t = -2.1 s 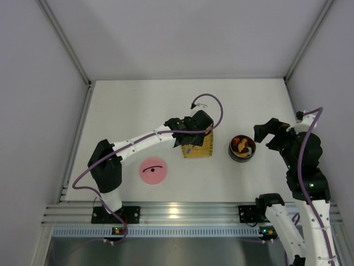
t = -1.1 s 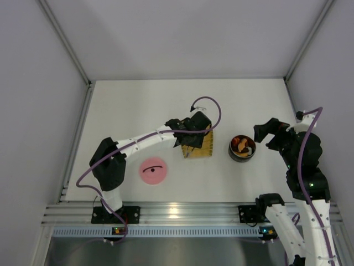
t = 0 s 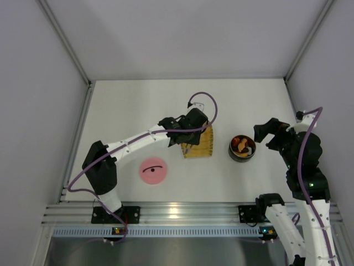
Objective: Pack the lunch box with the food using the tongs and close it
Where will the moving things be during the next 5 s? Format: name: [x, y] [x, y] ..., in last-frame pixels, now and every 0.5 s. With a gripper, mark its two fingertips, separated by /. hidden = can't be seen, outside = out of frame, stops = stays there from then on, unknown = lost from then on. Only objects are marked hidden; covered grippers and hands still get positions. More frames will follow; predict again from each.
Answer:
metal tongs: [196, 137] [208, 140] [227, 151] [233, 154] [235, 154] [234, 152] [219, 133] [143, 115] [143, 124] [146, 127] [146, 127]
orange food piece: [205, 124] [219, 127] [242, 140] [248, 143] [250, 146] stops
robot's left gripper: [190, 138]/[197, 140] [204, 139]/[211, 141] [223, 152]/[230, 156] [231, 154]/[237, 158] [231, 153]/[238, 158] [230, 152]/[238, 157] [215, 134]/[225, 138] [140, 122]/[150, 118] [141, 134]/[152, 129] [141, 132]/[156, 126] [135, 111]/[150, 102]
robot's right gripper: [256, 125]/[277, 131] [256, 125]/[277, 131] [256, 125]/[277, 131] [257, 125]/[277, 130] [256, 125]/[278, 131] [256, 125]/[278, 131] [256, 125]/[278, 131] [254, 126]/[274, 130] [253, 125]/[274, 129] [251, 122]/[272, 125] [240, 122]/[259, 123]

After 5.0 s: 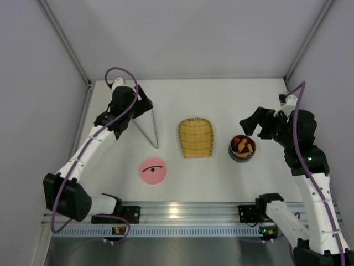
round pink lid: [153, 171] [153, 171] [153, 171] [153, 171] [153, 171] [153, 171] [154, 169] [169, 152] [232, 136] [242, 146] [242, 146]
robot's left gripper: [135, 111]/[150, 102] [122, 101]/[138, 92] [109, 96]/[127, 87] [109, 98]/[127, 90] [106, 98]/[124, 90] [105, 98]/[123, 89] [101, 98]/[120, 89] [105, 104]/[124, 94] [111, 106]/[129, 97] stops
robot's right gripper: [240, 122]/[259, 123] [180, 153]/[194, 140] [148, 161]/[158, 144] [146, 170]/[153, 154] [147, 174]/[152, 163] [147, 172]/[150, 165] [149, 167]/[149, 166] [167, 144]/[168, 143] [235, 130]/[236, 130] [245, 139]/[246, 139] [245, 139]/[246, 139]

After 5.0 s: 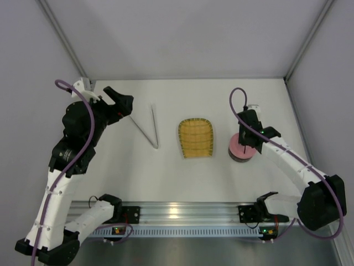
robot's right gripper: [245, 139]/[246, 139] [245, 138]/[246, 138] [245, 137]/[246, 137] [239, 137]/[245, 138] [239, 139]/[246, 140] [245, 138]/[252, 140] [251, 142]/[256, 144] [249, 140]/[254, 142] [261, 135]/[266, 138] [260, 145]/[264, 148] [259, 142]/[264, 145]

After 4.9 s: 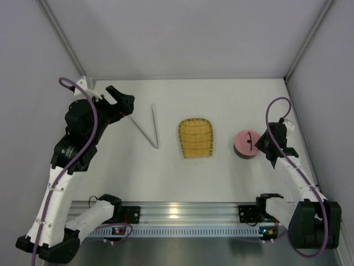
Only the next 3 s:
robot's left gripper: [113, 105]/[132, 96] [113, 105]/[132, 96] [113, 105]/[132, 96] [113, 105]/[132, 96] [114, 105]/[133, 96] [130, 106]/[148, 99] [154, 105]/[173, 103]
robot's right gripper: [259, 142]/[264, 145] [260, 143]/[265, 146] [264, 137]/[265, 138] [259, 140]/[260, 141] [260, 140]/[261, 141] [259, 97]/[279, 103] [245, 96]/[263, 96]

